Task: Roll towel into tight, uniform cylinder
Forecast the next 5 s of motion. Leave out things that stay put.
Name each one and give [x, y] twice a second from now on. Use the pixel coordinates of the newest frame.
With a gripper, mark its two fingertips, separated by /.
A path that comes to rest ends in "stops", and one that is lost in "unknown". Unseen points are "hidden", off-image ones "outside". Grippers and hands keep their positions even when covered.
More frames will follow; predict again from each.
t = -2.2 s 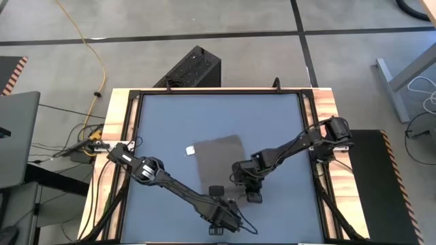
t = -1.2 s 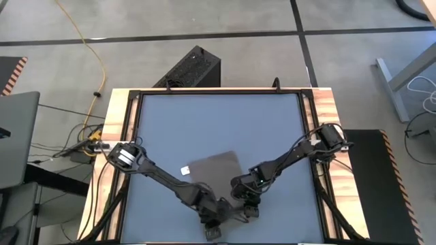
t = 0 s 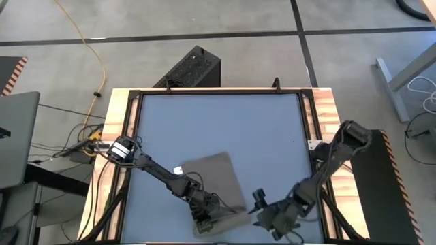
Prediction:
robot's left gripper: [207, 227]/[207, 227] [207, 227]/[207, 227] [206, 227]/[207, 229] [205, 218]/[205, 221] [203, 217]/[203, 221] [211, 219]/[211, 223] [208, 226]/[207, 235] [209, 220]/[209, 232] [204, 215]/[205, 223] [204, 225]/[204, 225] [200, 230]/[200, 231]
robot's right gripper: [253, 223]/[248, 213] [243, 227]/[240, 217] [240, 219]/[237, 211] [242, 215]/[241, 213] [242, 215]/[241, 212] [241, 213]/[240, 211] [240, 213]/[239, 210] [239, 212]/[239, 209] [242, 215]/[241, 212] [242, 215]/[242, 212] [243, 215]/[241, 208]

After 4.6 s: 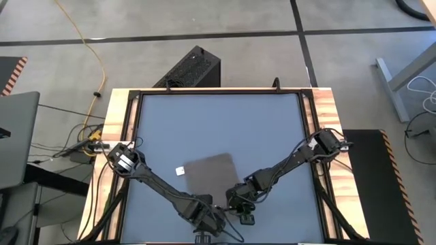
robot's left gripper: [204, 226]/[204, 226] [200, 231]/[200, 232] [195, 225]/[195, 226] [195, 224]/[196, 224] [197, 223]/[198, 224] [195, 222]/[196, 226] [190, 215]/[190, 219] [199, 208]/[199, 213] [201, 214]/[201, 218] [199, 218]/[199, 223] [200, 215]/[201, 226]
robot's right gripper: [242, 215]/[242, 212] [244, 215]/[241, 207] [234, 220]/[230, 209] [231, 223]/[228, 213] [232, 220]/[230, 212] [233, 221]/[233, 220] [233, 220]/[233, 218] [231, 212]/[231, 211] [231, 207]/[231, 206] stops

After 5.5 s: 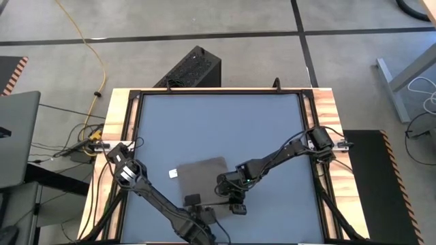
gray towel with white tag: [205, 191] [200, 196] [195, 202] [191, 205] [189, 201] [189, 198] [189, 196] [191, 196] stops
robot's left gripper: [192, 214]/[193, 219] [193, 227]/[193, 228] [194, 237]/[194, 238] [192, 241]/[192, 242] [188, 230]/[188, 231] [189, 230]/[190, 231] [193, 228]/[193, 229] [187, 224]/[187, 224] [188, 222]/[188, 222] stops
robot's right gripper: [233, 207]/[232, 206] [232, 207]/[232, 205] [228, 210]/[227, 208] [229, 208]/[226, 199] [200, 188]/[199, 183] [198, 181]/[198, 181] [205, 174]/[205, 173] [205, 169]/[205, 167] [224, 215]/[220, 208] [220, 216]/[217, 204] [220, 213]/[217, 205]

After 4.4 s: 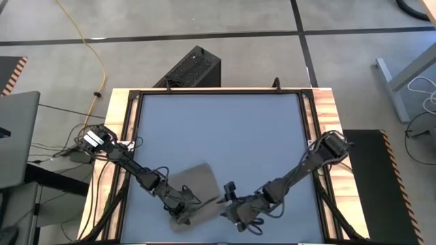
gray towel with white tag: [194, 197] [194, 197] [194, 197] [194, 197] [193, 197] [193, 197] [189, 198] [187, 199] [185, 199] [185, 199] [183, 197]
robot's left gripper: [188, 222]/[189, 222] [189, 222]/[190, 222] [187, 222]/[189, 225] [181, 218]/[182, 222] [191, 208]/[191, 213] [200, 215]/[200, 217] [196, 214]/[196, 214] [192, 212]/[192, 212] [191, 211]/[191, 211] [191, 210]/[191, 210] [187, 203]/[187, 203]
robot's right gripper: [221, 216]/[218, 204] [220, 215]/[217, 204] [220, 210]/[220, 209] [222, 213]/[222, 212] [219, 212]/[219, 211] [219, 209]/[219, 208] [217, 206]/[217, 205] [211, 198]/[211, 197] [207, 193]/[207, 192] [205, 192]/[204, 189] [208, 191]/[208, 190]

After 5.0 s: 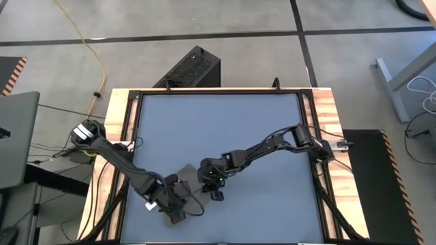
gray towel with white tag: [183, 197] [182, 197] [181, 197] [181, 197] [180, 197] [180, 197] [180, 197] [180, 197] [181, 209] stops
robot's left gripper: [187, 203]/[187, 203] [194, 204]/[194, 204] [192, 210]/[192, 210] [184, 220]/[184, 222] [179, 219]/[180, 230] [172, 219]/[174, 230] [174, 219]/[176, 230] [172, 218]/[175, 225] [172, 235]/[172, 235] stops
robot's right gripper: [208, 191]/[208, 190] [207, 191]/[207, 190] [207, 191]/[207, 189] [207, 191]/[207, 188] [206, 191]/[206, 189] [206, 191]/[206, 189] [206, 191]/[206, 189] [206, 191]/[205, 189] [214, 191]/[214, 189] [218, 213]/[216, 211] [218, 219]/[210, 210]

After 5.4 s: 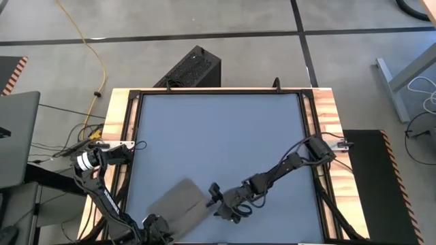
gray towel with white tag: [178, 211] [175, 212] [183, 212] [189, 216] [185, 215] [181, 214] [180, 210] stops
robot's left gripper: [172, 240]/[172, 240] [172, 242]/[172, 242] [174, 243]/[175, 243] outside outside [170, 243]/outside [164, 244]/outside [184, 212]/[185, 214] [192, 205]/[192, 205] [192, 208]/[192, 208] [189, 210]/[189, 210]
robot's right gripper: [213, 215]/[206, 205] [209, 208]/[206, 204] [219, 207]/[218, 206] [221, 213]/[221, 212] [211, 203]/[211, 202] [207, 195]/[207, 194] [206, 192]/[207, 191] [206, 192]/[207, 191] [207, 193]/[207, 192] [205, 195]/[205, 192] [210, 195]/[210, 189]

